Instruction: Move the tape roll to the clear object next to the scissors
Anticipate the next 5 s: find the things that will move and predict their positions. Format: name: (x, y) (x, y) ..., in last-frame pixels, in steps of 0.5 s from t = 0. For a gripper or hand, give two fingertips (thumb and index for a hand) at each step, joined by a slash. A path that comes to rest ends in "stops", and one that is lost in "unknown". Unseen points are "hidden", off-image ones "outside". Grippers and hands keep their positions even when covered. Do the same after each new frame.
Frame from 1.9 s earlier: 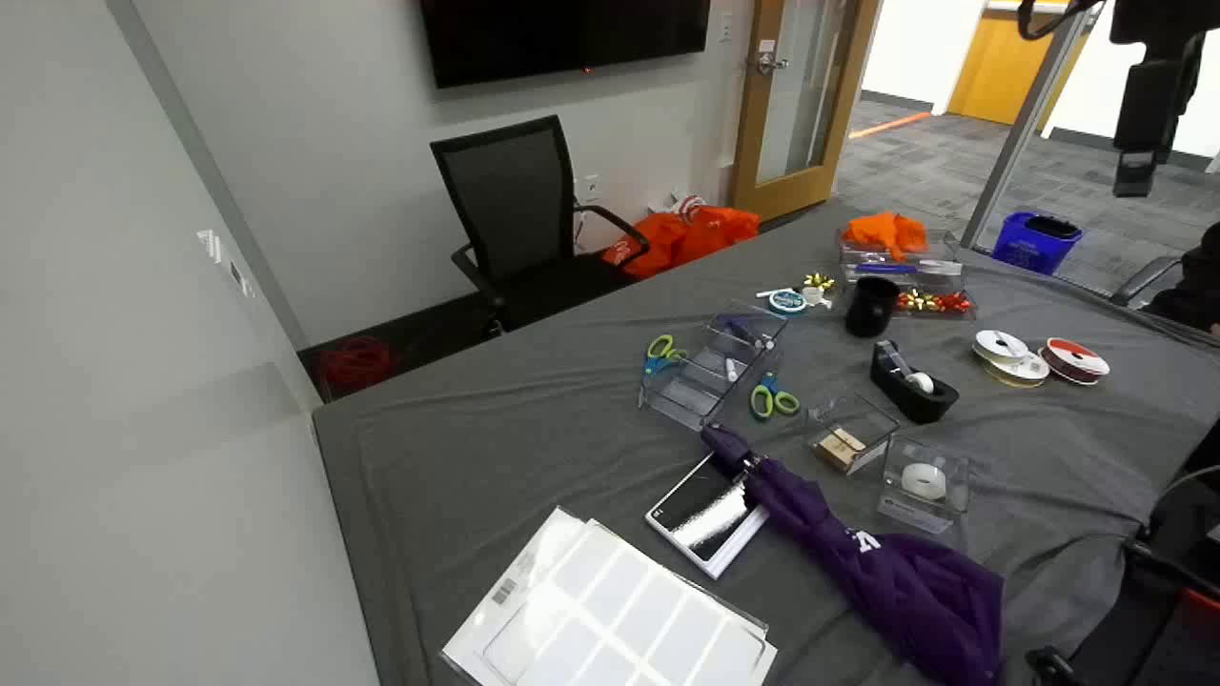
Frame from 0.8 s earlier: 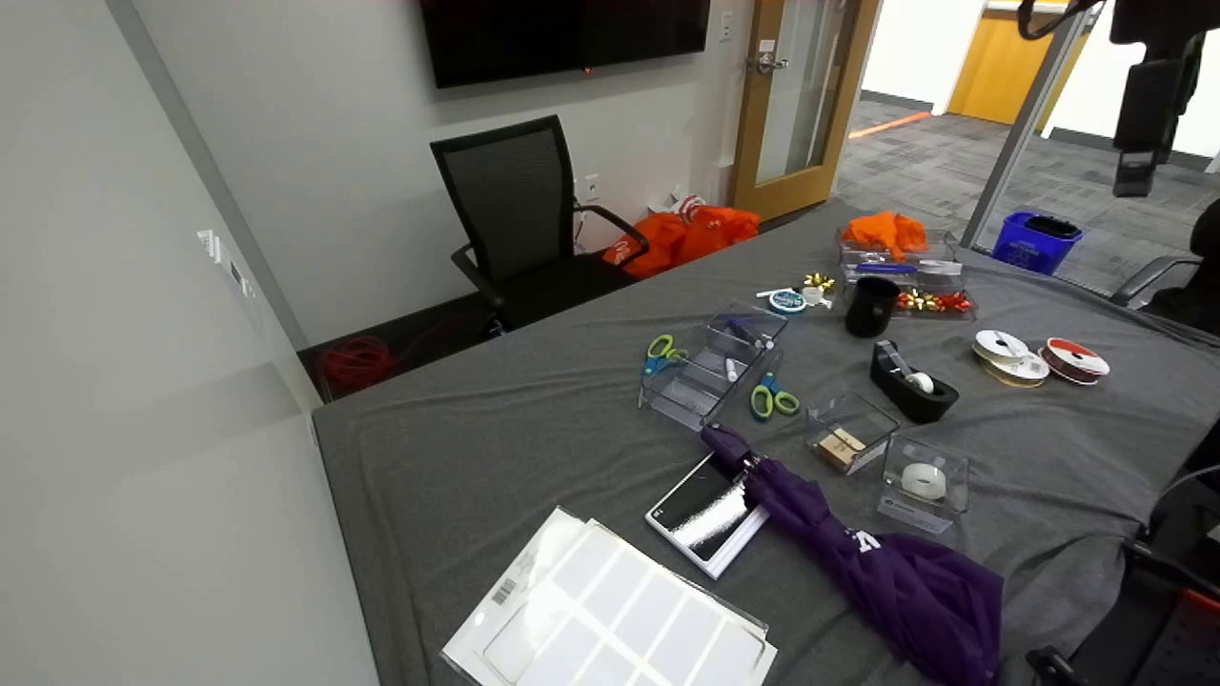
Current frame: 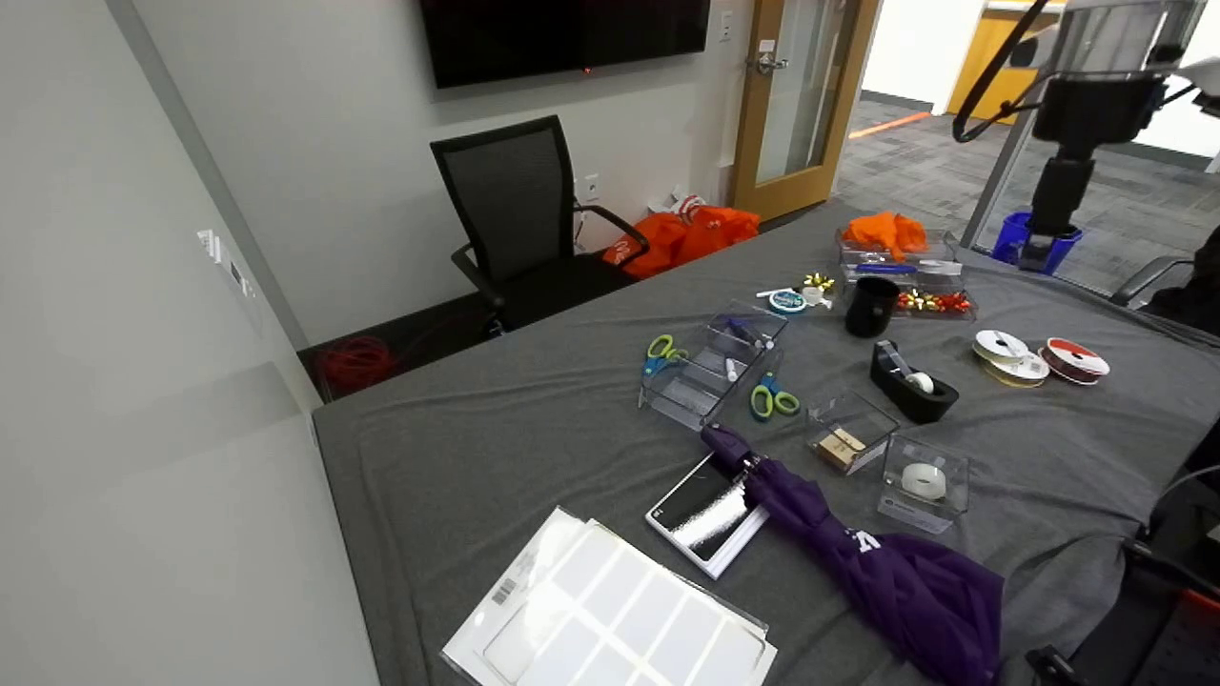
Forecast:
gripper: (1038, 239)/(1031, 264) (1008, 305)/(1015, 338) (1006, 334)/(1019, 371) (984, 348)/(997, 389) (948, 397)/(960, 443) (939, 447)/(947, 475) (938, 456)/(949, 493) (936, 457)/(946, 490) (933, 442)/(944, 484) (930, 444)/(940, 485) (926, 450)/(938, 492)

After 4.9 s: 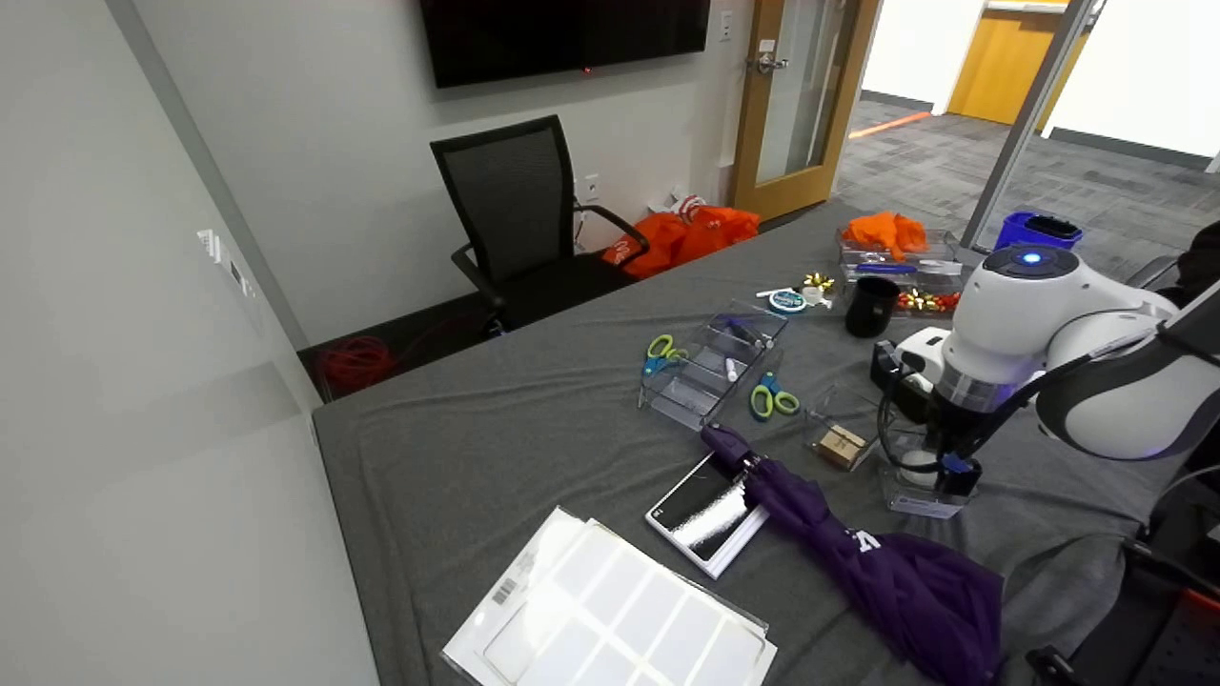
white tape roll: (923, 469) (922, 467) (921, 466) (921, 465) (924, 468) (914, 447) (886, 403) (840, 354) (780, 334) (731, 342) (695, 375)
human hand: outside outside outside outside outside outside outside outside (1136, 208)/(1118, 224) (1096, 232)/(1077, 250) (1095, 235)/(1076, 255)
gripper: (927, 450)/(938, 492) (921, 460)/(929, 490) (914, 464)/(918, 479) (912, 468)/(915, 483) (914, 477)/(916, 491) (921, 443)/(922, 456) (883, 395)/(881, 406) (844, 349)/(837, 357) (784, 318)/(775, 323) (736, 336)/(725, 338) (700, 353)/(690, 354)

